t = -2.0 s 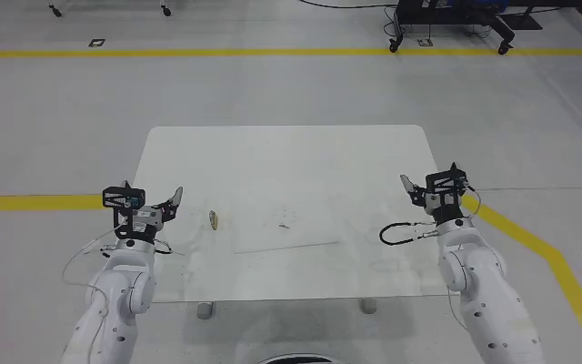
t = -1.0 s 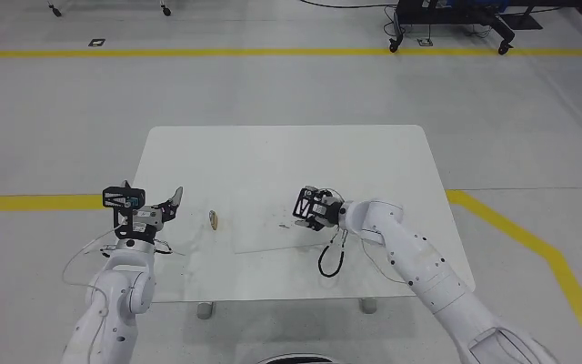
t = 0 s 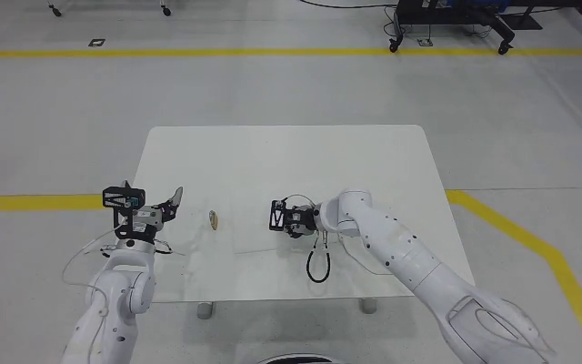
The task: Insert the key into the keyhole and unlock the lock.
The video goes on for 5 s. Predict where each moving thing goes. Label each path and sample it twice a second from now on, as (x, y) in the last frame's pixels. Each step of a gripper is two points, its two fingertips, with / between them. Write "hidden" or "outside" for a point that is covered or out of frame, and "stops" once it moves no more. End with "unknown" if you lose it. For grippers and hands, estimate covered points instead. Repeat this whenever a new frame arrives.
small silver key: (284, 227) hidden (321, 190) (312, 182) (302, 175) (294, 169) (291, 172) (289, 174) (286, 179) (287, 178) (290, 174)
robot's left gripper: (127, 184)/(187, 190) (127, 184)/(187, 190) (127, 184)/(187, 190) (158, 178)/(207, 189) (255, 191)/(259, 207) (278, 185)/(282, 195) (287, 183)/(291, 188) (288, 182)/(288, 182) (281, 176)/(282, 176) (279, 176)/(280, 177) (202, 172)/(231, 195)
robot's right gripper: (277, 227)/(277, 224) (277, 215)/(277, 214) (318, 184)/(318, 184) (310, 180)/(310, 180) (295, 159)/(295, 159) (297, 158)/(296, 158) (291, 166)/(291, 166) (290, 167)/(290, 166) (286, 177)/(286, 177) (285, 180)/(285, 180) (299, 169)/(299, 169)

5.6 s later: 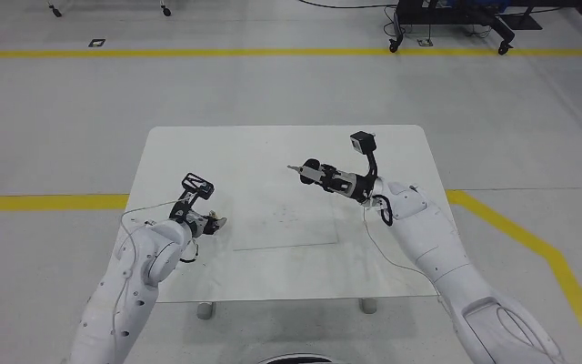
small silver key: (295, 168) (295, 168) (295, 168) (295, 168) (285, 159) (274, 147) (259, 162) (276, 148) (277, 145) (298, 166) (301, 168)
brass padlock: (214, 220) (214, 220) (228, 211) (249, 199) (256, 187) (259, 176) (243, 178) (242, 167) (244, 167) (282, 164) (290, 170)
robot's left gripper: (186, 200)/(229, 223) (209, 214)/(215, 217) (229, 208)/(229, 208) (248, 198)/(248, 198) (260, 199)/(260, 199) (257, 173)/(257, 173) (259, 171)/(259, 171) (261, 159)/(260, 159) (262, 159)/(261, 159) (286, 158)/(286, 157) (295, 163)/(295, 163)
robot's right gripper: (299, 169)/(299, 169) (299, 169)/(299, 169) (299, 169)/(299, 169) (299, 169)/(299, 169) (302, 158)/(301, 158) (278, 149)/(278, 149) (259, 169)/(259, 169) (282, 150)/(282, 150) (283, 148)/(282, 148) (302, 169)/(302, 168) (303, 170)/(303, 170)

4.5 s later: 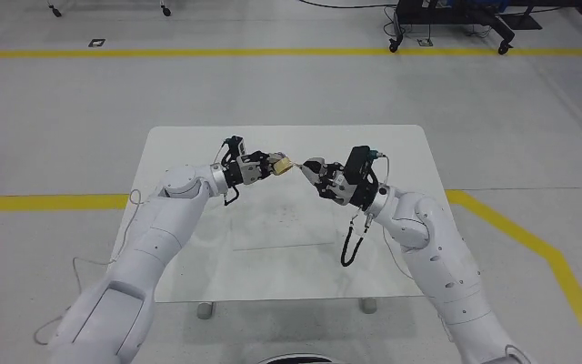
small silver key: (298, 166) (301, 168) (309, 173) (307, 181) (301, 187) stops
brass padlock: (281, 164) (290, 170) (289, 169) (290, 172) (290, 176) (290, 177) (290, 177) (290, 179) (291, 180) stops
robot's left gripper: (285, 158)/(285, 157) (293, 162)/(293, 162) (291, 162)/(291, 162) (294, 166)/(294, 165) (293, 168)/(293, 167) (293, 170)/(293, 170) (293, 171)/(293, 170) (293, 172)/(293, 172) (294, 173)/(294, 173) stops
robot's right gripper: (299, 167)/(300, 167) (303, 170)/(303, 170) (314, 175)/(314, 175) (305, 184)/(305, 184) (301, 193)/(301, 192) (299, 194)/(299, 193) (299, 193)/(299, 193) stops

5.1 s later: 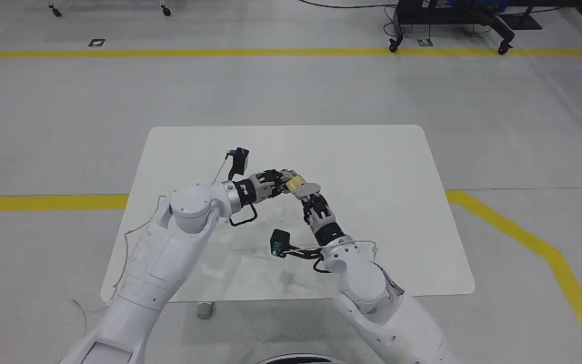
small silver key: (300, 188) (299, 188) (298, 188) (296, 188) (293, 184) (289, 180) (290, 179) (290, 180) (292, 179) (300, 177) (288, 202)
brass padlock: (294, 182) (292, 180) (290, 179) (288, 177) (286, 173) (284, 168) (285, 169) (285, 169) (286, 168) (290, 167) (282, 192)
robot's left gripper: (296, 176)/(296, 175) (292, 169)/(292, 169) (281, 158)/(281, 157) (290, 169)/(290, 169) (285, 163)/(285, 163) (286, 160)/(286, 160) (288, 161)/(288, 161) (289, 162)/(289, 161) (290, 160)/(290, 160) (286, 156)/(286, 156) (279, 183)/(279, 182)
robot's right gripper: (301, 194)/(302, 183) (299, 197)/(301, 182) (298, 194)/(298, 194) (296, 195)/(296, 194) (297, 197)/(297, 195) (295, 196)/(301, 182) (288, 191)/(292, 180) (290, 182)/(290, 182) (291, 180)/(291, 180) (300, 179)/(302, 177) (316, 196)/(358, 153)

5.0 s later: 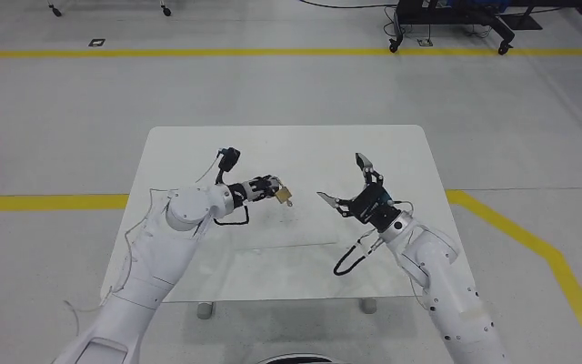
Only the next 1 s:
small silver key: (288, 202) (281, 209) (275, 216)
brass padlock: (282, 192) (277, 198) (273, 204)
robot's left gripper: (279, 183)/(279, 182) (262, 204)/(282, 197) (222, 165)/(252, 153)
robot's right gripper: (316, 196)/(358, 153) (315, 198)/(359, 153) (333, 188)/(380, 146)

